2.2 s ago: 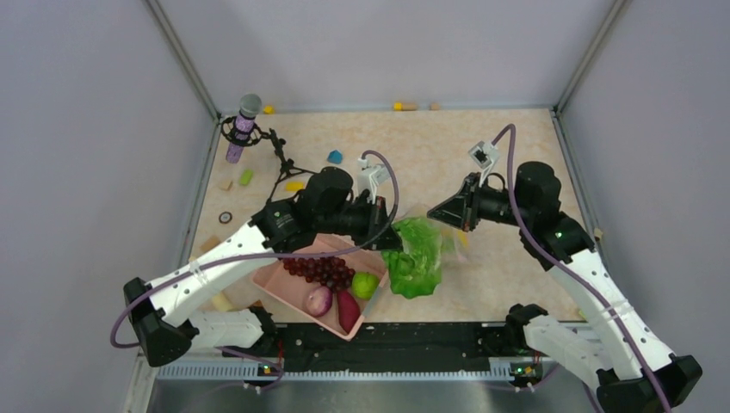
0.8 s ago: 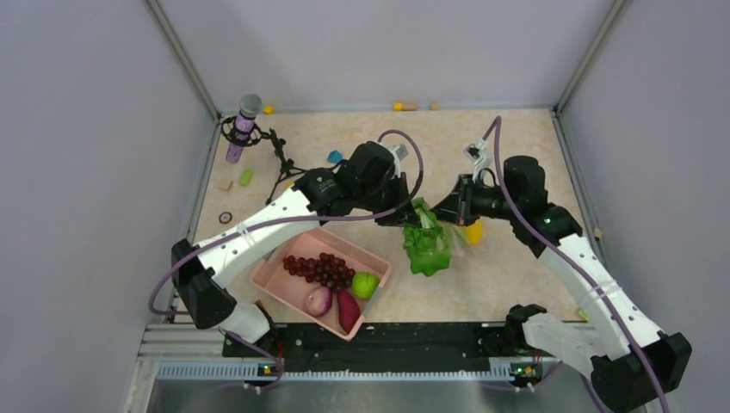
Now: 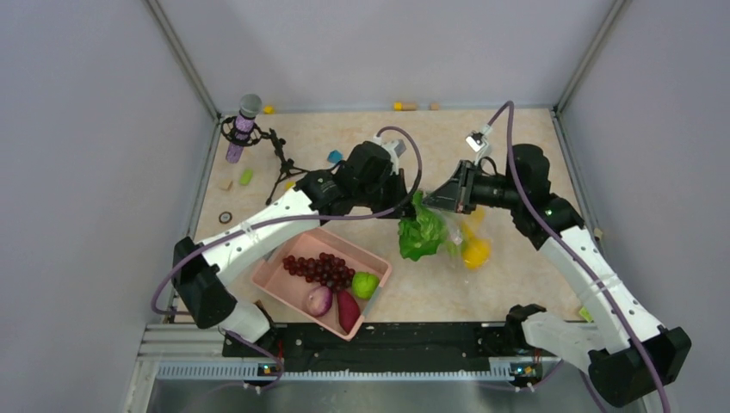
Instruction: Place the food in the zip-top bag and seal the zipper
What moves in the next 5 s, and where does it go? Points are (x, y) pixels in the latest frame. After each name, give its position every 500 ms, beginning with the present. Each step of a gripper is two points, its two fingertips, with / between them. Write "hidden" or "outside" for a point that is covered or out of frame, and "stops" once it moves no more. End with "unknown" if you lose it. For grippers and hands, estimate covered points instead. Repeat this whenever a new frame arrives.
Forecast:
green lettuce: (422, 229) (423, 230) (428, 226) (427, 219) (424, 210) (424, 219) (420, 238) (427, 225) (435, 223) (427, 242) (437, 240)
clear zip-top bag: (455, 232) (445, 226) (446, 224) (447, 221) (448, 217) (451, 230) (452, 241) (452, 250) (459, 274) (453, 263) (455, 266)
yellow lemon: (476, 252) (460, 246) (463, 245) (465, 243) (474, 243) (472, 261) (473, 269) (462, 286) (460, 311) (459, 296) (451, 299)
light green round fruit: (452, 241) hidden hidden hidden (453, 235) (449, 252) (447, 259) (448, 258) (461, 270) (447, 259) hidden
elongated yellow-orange food: (468, 229) hidden hidden hidden (459, 222) (463, 252) (463, 263) (449, 273) (455, 290) (455, 277) (464, 276)
robot's left gripper: (416, 215)/(416, 215) (415, 217)/(415, 217) (417, 213)/(417, 213) (418, 210)/(418, 210) (416, 203)/(416, 203) (424, 212)/(424, 212) (408, 244)/(408, 244) (421, 202)/(421, 202) (432, 225)/(432, 225) (420, 235)/(420, 235) (430, 231)/(430, 231)
robot's right gripper: (422, 202)/(422, 202) (420, 206)/(426, 206) (449, 212)/(462, 211) (465, 231)/(465, 231) (447, 225)/(447, 225) (441, 224)/(441, 224) (444, 238)/(444, 238) (443, 237)/(443, 237) (447, 223)/(447, 223) (453, 236)/(462, 232) (458, 230)/(484, 214)

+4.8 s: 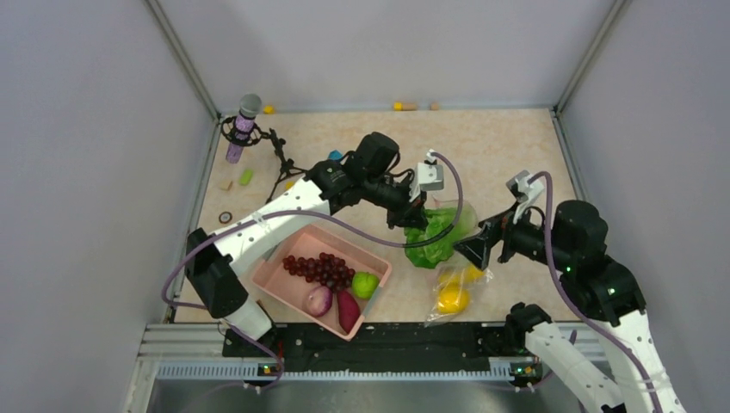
green lettuce: (437, 237) (438, 245) (436, 248) (433, 251) (433, 252) (437, 246) (439, 240) (429, 233) (427, 230) (430, 221) (431, 219)
clear zip-top bag: (455, 265) (454, 269) (454, 270) (454, 272) (454, 269) (453, 258) (449, 246) (435, 229) (430, 225) (427, 217) (425, 213)
yellow lemon: (452, 299) (450, 299) (449, 299) (448, 300) (450, 298) (457, 290) (463, 283) hidden hidden hidden hidden
elongated yellow-orange food: (463, 276) (465, 275) (465, 275) (466, 275) (467, 275) hidden hidden hidden hidden hidden (408, 224)
robot's left gripper: (429, 227)/(429, 227) (430, 233)/(430, 233) (432, 231)/(432, 231) (431, 233)/(431, 233) (430, 235)/(430, 235) (433, 235)/(433, 235) (433, 221)/(433, 221) (418, 212)/(418, 212) (415, 213)/(415, 213) (414, 203)/(414, 203) (419, 205)/(419, 205)
robot's right gripper: (453, 241)/(477, 223) (470, 213)/(496, 212) (467, 217)/(481, 216) (462, 226)/(475, 224) (461, 230)/(473, 227) (467, 226)/(467, 226) (446, 205)/(446, 205) (428, 199)/(428, 199) (438, 199)/(438, 199) (437, 209)/(449, 202) (434, 209)/(456, 186)

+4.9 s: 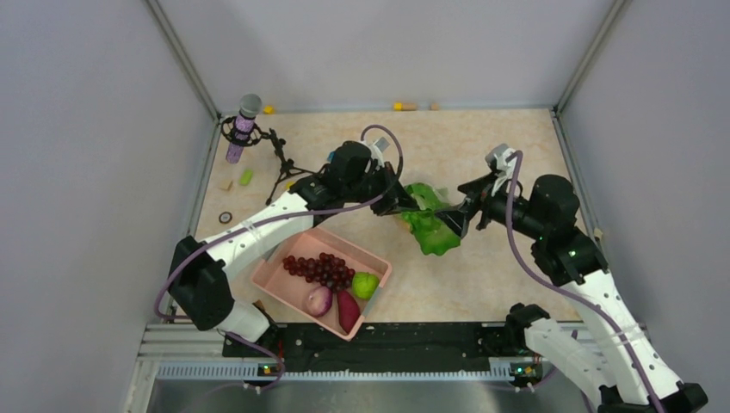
green lettuce: (431, 219) (430, 215) (431, 210) (430, 203) (426, 202) (427, 197) (435, 186) (442, 175) (436, 182) (426, 200) (423, 199)
clear zip-top bag: (425, 213) (422, 211) (419, 208) (420, 202) (420, 203) (423, 203) (427, 200) (432, 196) (421, 199) (416, 210) (415, 210)
yellow lemon: hidden hidden hidden hidden hidden (433, 230) (433, 228) (433, 226) (415, 232) (400, 238) (400, 238)
light green round fruit: hidden hidden (397, 212) (399, 204) (402, 201) (406, 199) (412, 196) (418, 194) (405, 206) (396, 211) (396, 211)
elongated yellow-orange food: (408, 224) hidden hidden hidden hidden hidden hidden (420, 216) (395, 216) (384, 220) (384, 220)
robot's left gripper: (419, 206)/(419, 206) (419, 202)/(419, 202) (405, 201)/(419, 198) (356, 205)/(384, 201) (388, 221)/(404, 219) (407, 217)/(414, 216) (417, 210)/(417, 210) (410, 193)/(410, 193) stops
robot's right gripper: (435, 210)/(457, 188) (418, 206)/(439, 185) (436, 191)/(436, 191) (439, 186)/(439, 186) (438, 185)/(438, 185) (437, 185)/(437, 185) (436, 184)/(436, 184) (467, 161)/(467, 161) (449, 165)/(469, 165) (450, 185)/(470, 184) (452, 203)/(460, 203)

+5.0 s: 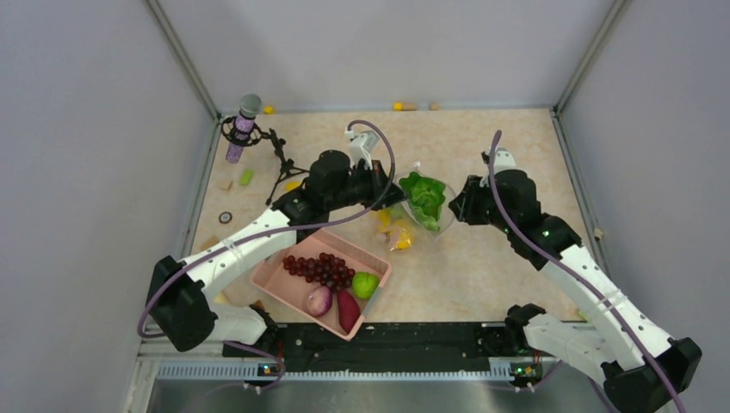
green lettuce: (423, 199) (430, 186) (435, 200) (438, 218) stops
clear zip-top bag: (415, 210) (432, 195) (443, 204) (447, 211) stops
yellow lemon: (400, 238) (430, 232) (443, 245) (443, 256) stops
light green round fruit: (396, 211) (412, 201) hidden hidden hidden hidden hidden hidden hidden hidden hidden
elongated yellow-orange food: (384, 220) (411, 215) (424, 228) (427, 240) stops
bunch of dark red grapes: (322, 270) (322, 270) (322, 270) (322, 270) (322, 270) (322, 270) (322, 270) (324, 270) (326, 268) (324, 266) (330, 242)
robot's left gripper: (407, 193)/(407, 193) (410, 171)/(410, 171) (416, 187)/(416, 187) (414, 196)/(430, 201) (369, 204)/(395, 211) (321, 238)/(352, 235) (304, 268)/(335, 259) (315, 262)/(329, 257) (322, 257)/(322, 256) (316, 255)/(317, 255) (318, 230)/(318, 230)
robot's right gripper: (452, 203)/(458, 203) (461, 166)/(461, 166) (483, 172)/(483, 172) (487, 188)/(487, 188) (478, 189)/(478, 189) stops

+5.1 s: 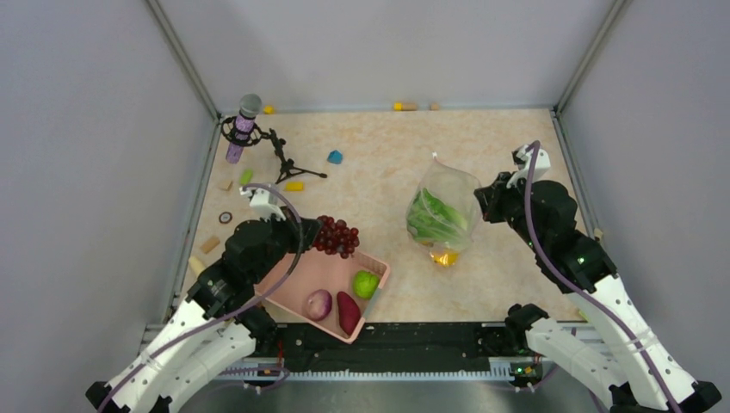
bunch of dark red grapes: (332, 235) (379, 195) (424, 193) (444, 207) (451, 205) (449, 207) (447, 208) (445, 206) (443, 206) stops
robot's left gripper: (321, 220)/(321, 220) (373, 174)/(373, 174) (428, 164)/(428, 164) (451, 178)/(451, 178) (451, 174)/(451, 174) (441, 174)/(459, 182) (428, 192)/(453, 211) (368, 224)/(397, 234) (316, 266)/(348, 262) (298, 296)/(331, 290) (303, 309)/(335, 306)

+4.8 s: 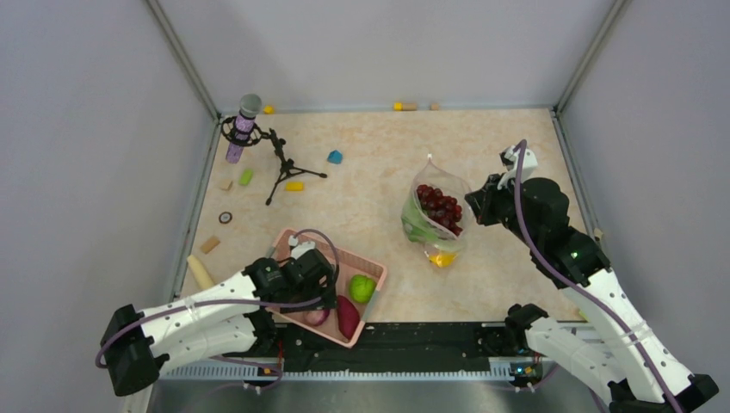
green lettuce: (429, 220) (429, 220) (429, 220) (429, 220) (429, 220) (429, 220) (429, 220) (430, 221) (430, 221) (433, 223) (447, 233)
clear zip-top bag: (436, 212) (436, 212) (436, 212) (436, 212) (436, 212) (436, 212) (436, 213) (438, 213) (438, 214) (440, 216) (454, 226)
yellow lemon: (441, 257) (441, 257) (441, 257) (441, 257) (441, 257) (441, 257) (441, 257) (441, 257) (442, 257) (447, 258) (476, 259)
bunch of dark red grapes: (439, 208) (439, 208) (439, 208) (439, 208) (439, 208) (439, 208) (439, 208) (439, 208) (439, 208) (441, 210) (445, 225)
red onion: (316, 310) (319, 314) (321, 304) hidden (367, 209) (434, 184) (449, 199) (453, 216) (452, 218) (451, 221) (463, 230)
robot's left gripper: (302, 307)/(335, 304) (309, 310)/(335, 309) (309, 302)/(334, 301) (323, 255)/(349, 252) (359, 206)/(383, 209) (431, 177)/(452, 189) (442, 189)/(464, 204) (428, 206)/(449, 227) (392, 206)/(416, 225) (342, 228)/(371, 233) (320, 275)/(350, 273)

